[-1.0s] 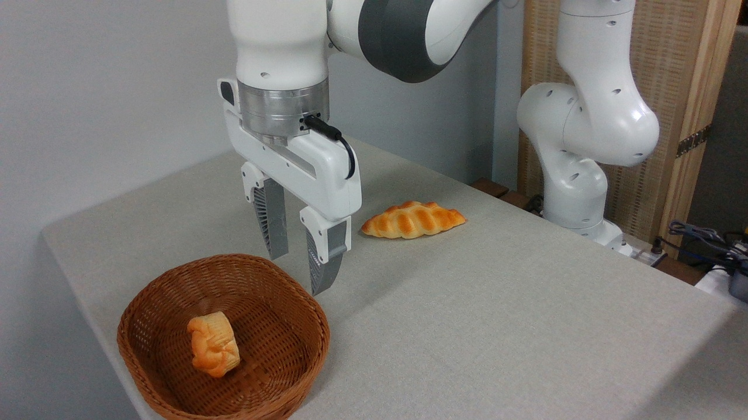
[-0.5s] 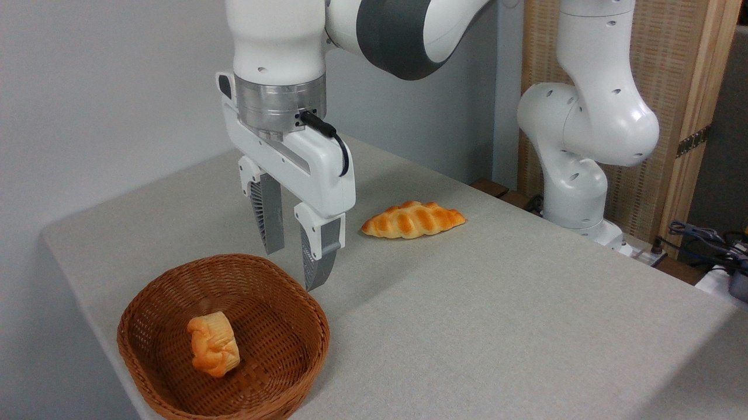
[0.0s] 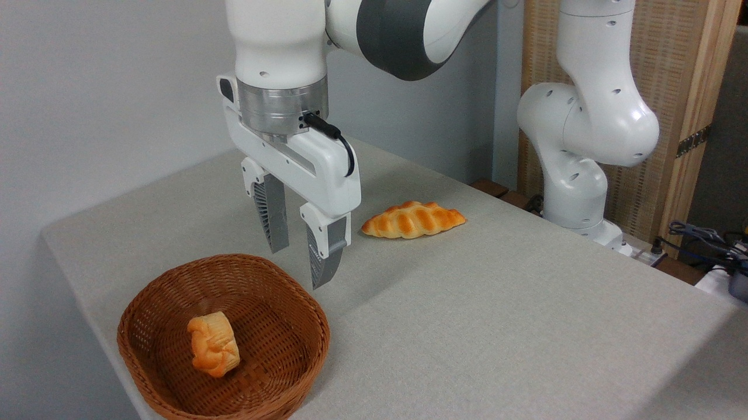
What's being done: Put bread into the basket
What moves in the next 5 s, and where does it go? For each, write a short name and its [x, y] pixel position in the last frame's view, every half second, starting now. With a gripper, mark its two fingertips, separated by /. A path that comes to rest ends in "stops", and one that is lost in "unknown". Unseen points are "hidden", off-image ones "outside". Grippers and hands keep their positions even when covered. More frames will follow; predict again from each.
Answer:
long ridged bread: [413, 219] [413, 219] [413, 219] [413, 219] [413, 219] [413, 220] [414, 220] [415, 221] [406, 224] [389, 220] [325, 204]
robot gripper: [316, 288]/[276, 252] [325, 277]/[288, 242] [340, 256]/[309, 224] [382, 219]/[369, 192] [412, 221]/[407, 195] [418, 227]/[415, 200] [418, 233]/[418, 208] [417, 229]/[418, 214] [409, 225]/[411, 214] [392, 218]/[393, 209] [334, 199]/[332, 192]

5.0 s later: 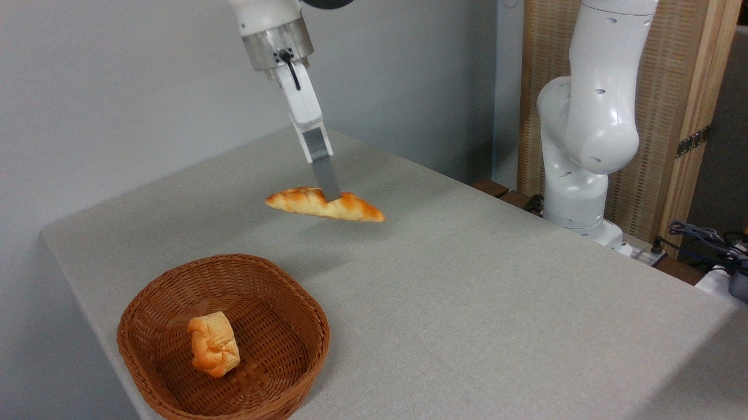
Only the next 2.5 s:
long ridged bread: [325, 204] [228, 255] [210, 284] [222, 285] [233, 287] [240, 288]
small round bread roll: [214, 344] [214, 344] [214, 344] [223, 339] [232, 333] [237, 330]
robot gripper: [334, 199]/[332, 192] [245, 251]/[238, 240] [228, 278]/[219, 266] [260, 277]/[237, 259] [292, 276]/[255, 253] [311, 275]/[265, 249]

